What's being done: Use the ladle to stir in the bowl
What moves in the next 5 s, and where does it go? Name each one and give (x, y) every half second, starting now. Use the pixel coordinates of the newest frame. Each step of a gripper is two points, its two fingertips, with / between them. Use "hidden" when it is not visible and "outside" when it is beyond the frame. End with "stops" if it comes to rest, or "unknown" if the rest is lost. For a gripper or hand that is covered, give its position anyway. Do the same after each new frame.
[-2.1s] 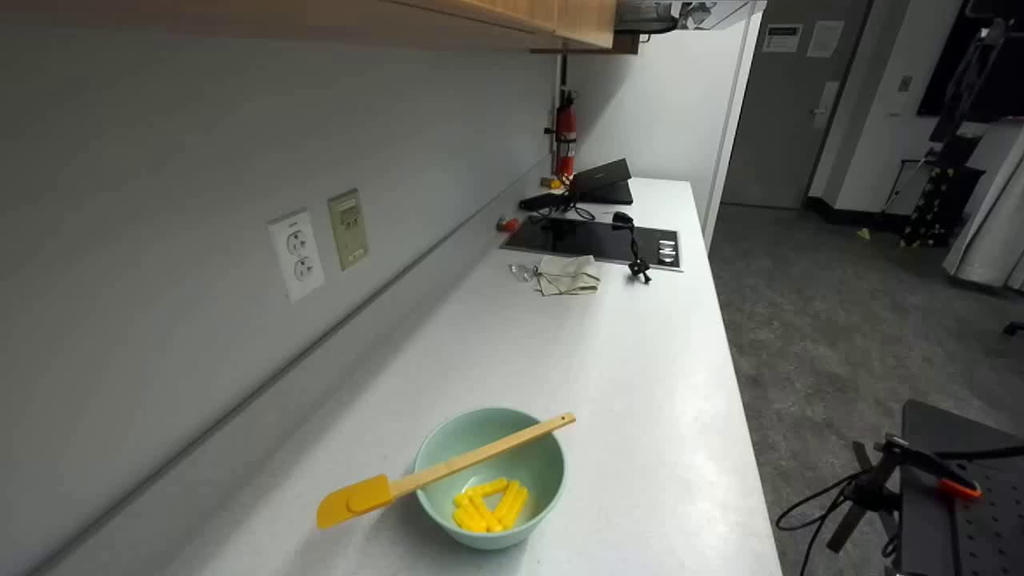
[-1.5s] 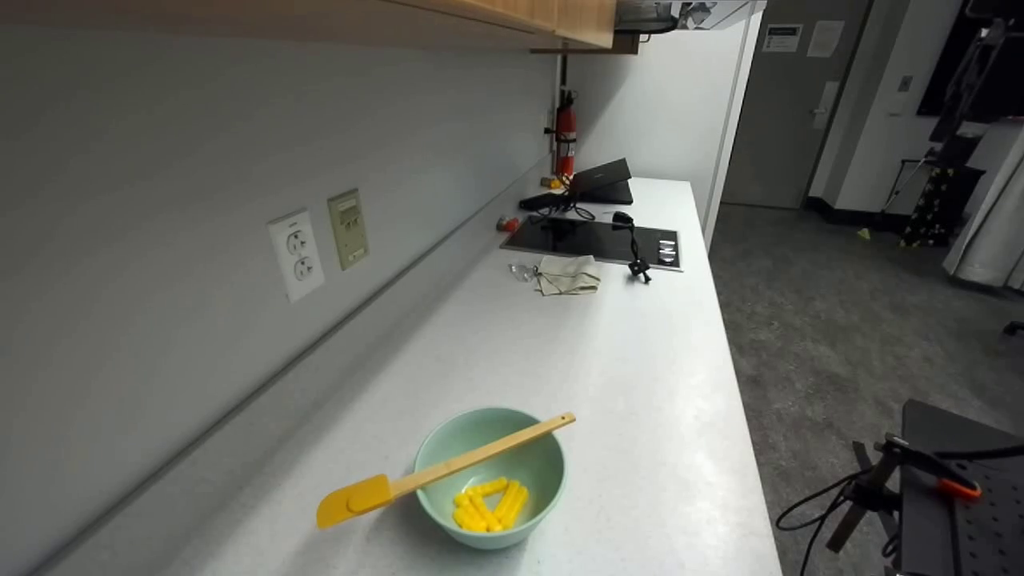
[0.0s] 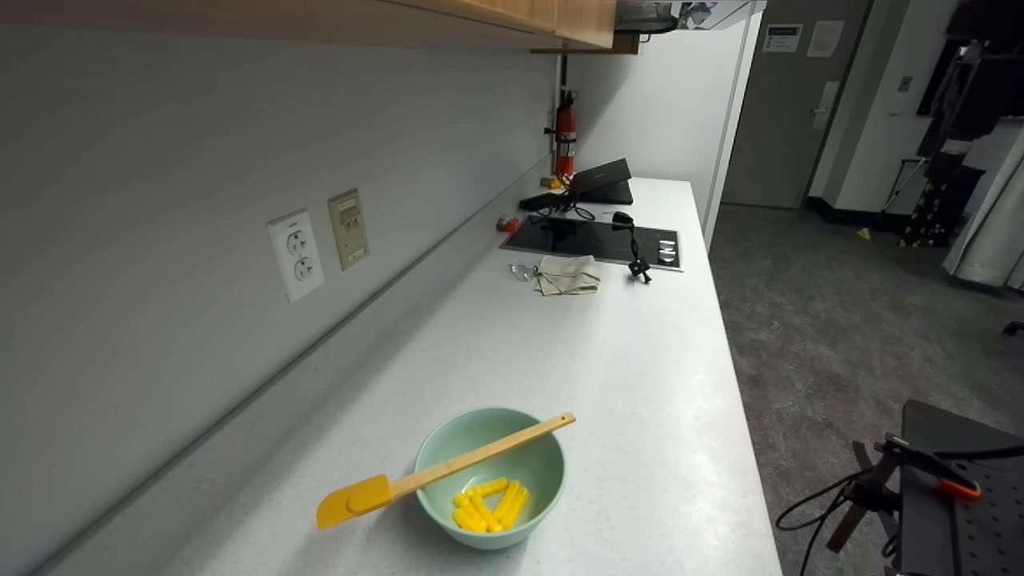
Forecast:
gripper: (931, 153)/(938, 174) (927, 158)/(933, 179) (855, 198)/(863, 218) (794, 236)/(819, 252) (783, 237)/(809, 253) (772, 234)/(799, 253) (744, 266)/(776, 300) (736, 279)/(768, 317) (699, 304)/(725, 347) (642, 311)/(676, 349) (630, 318)/(668, 354)

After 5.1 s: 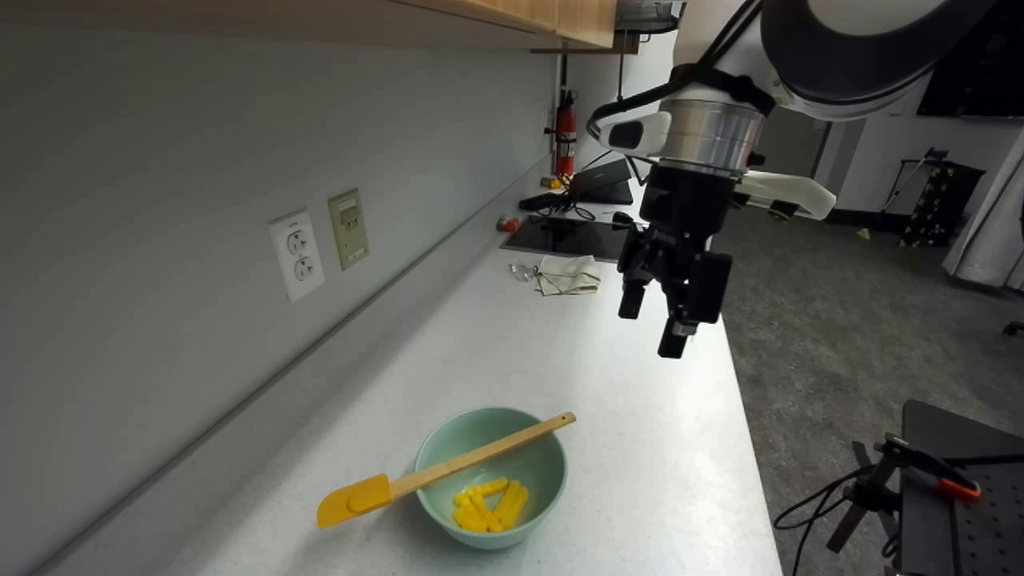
yellow spatula with wooden handle: (438, 470) (438, 470) (438, 470) (438, 470) (438, 470) (438, 470) (438, 470) (438, 470) (438, 470) (438, 475) (440, 492)
gripper: (630, 318)/(668, 354) (626, 328)/(663, 366) (611, 359)/(647, 403) (593, 392)/(631, 444) (593, 387)/(629, 439) (555, 381)/(584, 435) (528, 387)/(550, 444) (527, 419)/(558, 481) (524, 423)/(559, 482) (524, 433)/(557, 490) (524, 433)/(554, 483)

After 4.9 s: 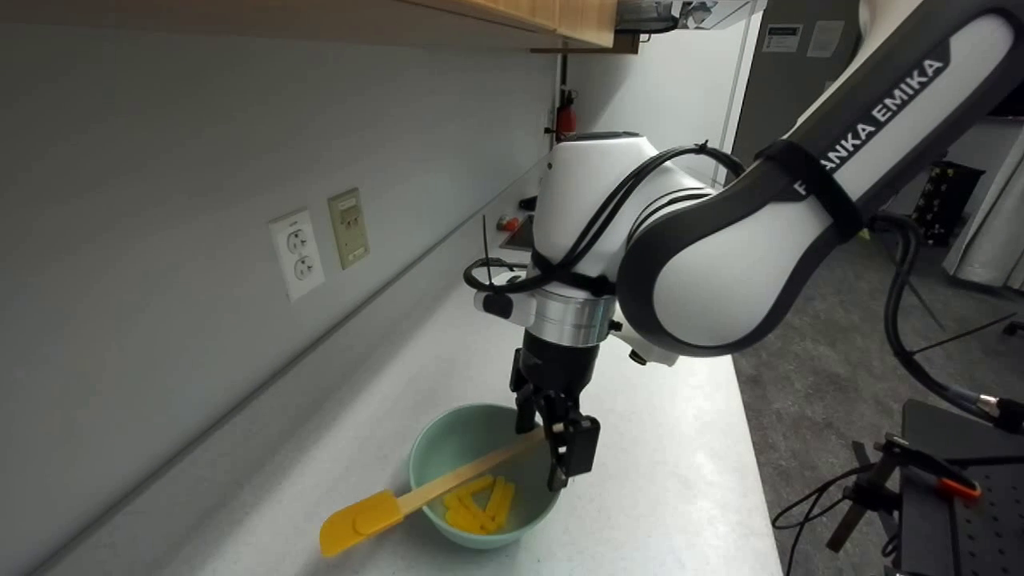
yellow spatula with wooden handle: (437, 486) (449, 506) (451, 499) (439, 483) (427, 475) (459, 436) (498, 418) (538, 405) (579, 392) (558, 410) (537, 433)
mint green bowl: (485, 475) (471, 475) (462, 462) (462, 450) stops
pile of yellow sticks: (478, 504) (462, 505) (454, 489) (458, 474) stops
gripper: (525, 433)/(556, 485) (521, 441)/(543, 479) (524, 464)/(531, 475) (514, 471)/(521, 482) (502, 461)/(508, 472) (523, 429)/(530, 439) (576, 393)/(583, 401) (632, 382)/(639, 389) (636, 363)/(643, 370) (608, 359)/(616, 365) (591, 401)/(599, 409)

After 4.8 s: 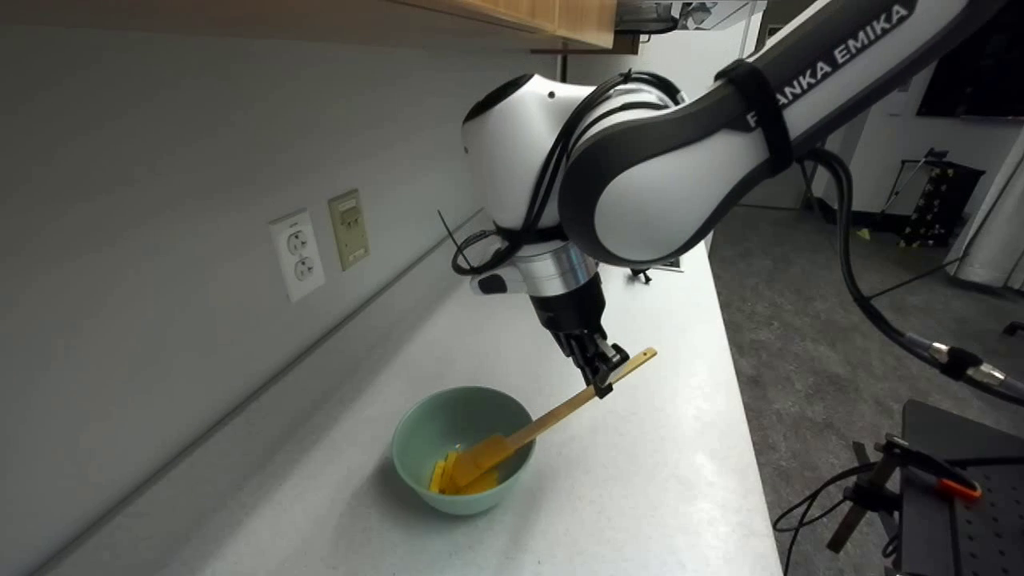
yellow spatula with wooden handle: (541, 424) (531, 444) (520, 431) (514, 417) (512, 417) (511, 428) (505, 417) (501, 422) (497, 427) (501, 410) (507, 384)
gripper: (596, 382)/(604, 389) (582, 405)/(589, 413) (571, 393)/(579, 401) (567, 368)/(575, 376) (562, 364)/(570, 372) (558, 383)/(566, 391) (551, 363)/(559, 372) (540, 354)/(548, 363) (537, 376)/(546, 384) (546, 357)/(555, 365) (545, 329)/(554, 336)

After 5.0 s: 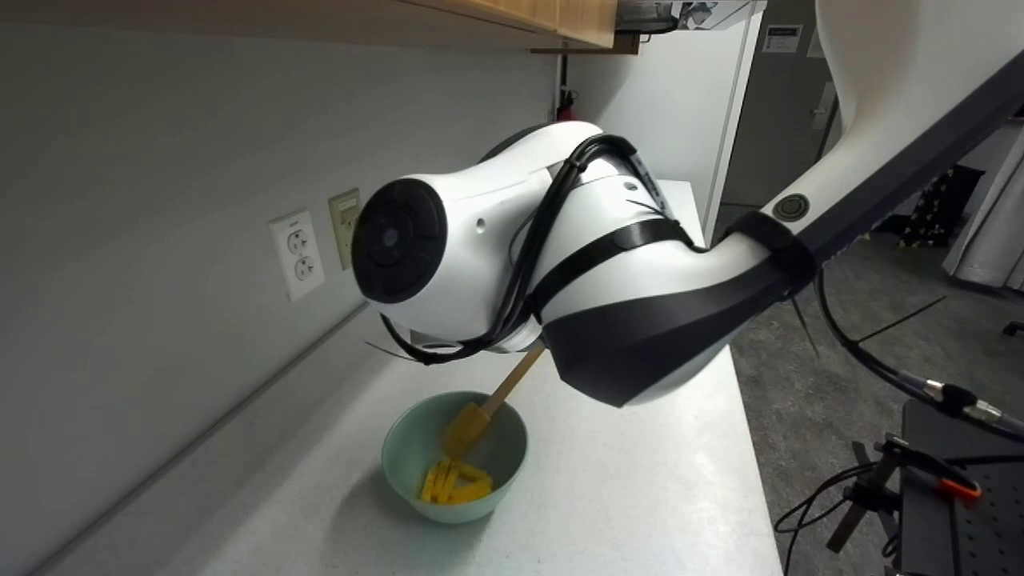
yellow spatula with wooden handle: (507, 384) (496, 376) (499, 405) (502, 427) (497, 424) (493, 389) (502, 401) (510, 422) (501, 424) (487, 417) (482, 412)
pile of yellow sticks: (456, 482) (456, 482) (456, 483) (453, 494) (453, 497) (453, 498) (451, 495) (449, 493) (446, 496) stops
gripper: (545, 329)/(554, 336) (533, 315)/(543, 323) (536, 340)/(546, 347) (542, 367)/(552, 374) (537, 357)/(547, 365) (527, 326)/(537, 332) (534, 328)/(544, 335) (543, 361)/(553, 368) (536, 363)/(547, 370) (525, 344)/(535, 351) (515, 328)/(525, 335)

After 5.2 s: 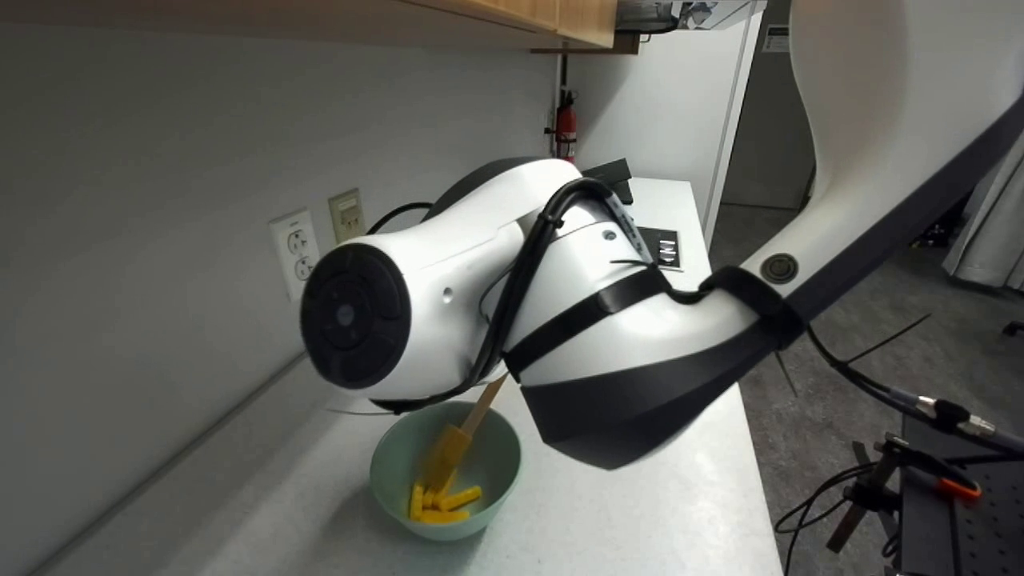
yellow spatula with wooden handle: (480, 410) (480, 434) (470, 429) (468, 410) (469, 424) (470, 445) (450, 425) (446, 430) stops
mint green bowl: (446, 470) (444, 475) (438, 483) (438, 483) (434, 491) (429, 500) (417, 501) (417, 500) (421, 498) stops
pile of yellow sticks: (443, 501) (440, 505) (432, 512) (433, 515) (431, 523) (427, 534) (413, 528) (422, 534) (428, 532) (434, 534) (441, 537)
gripper: (515, 336)/(525, 343) (517, 364)/(528, 370) (509, 358)/(520, 365) (503, 330)/(514, 337) (510, 363)/(521, 370) (509, 377)/(520, 385) (491, 354)/(502, 362) (490, 350)/(501, 357) (504, 365)/(514, 372) (508, 377)/(519, 385) (494, 356)/(505, 364)

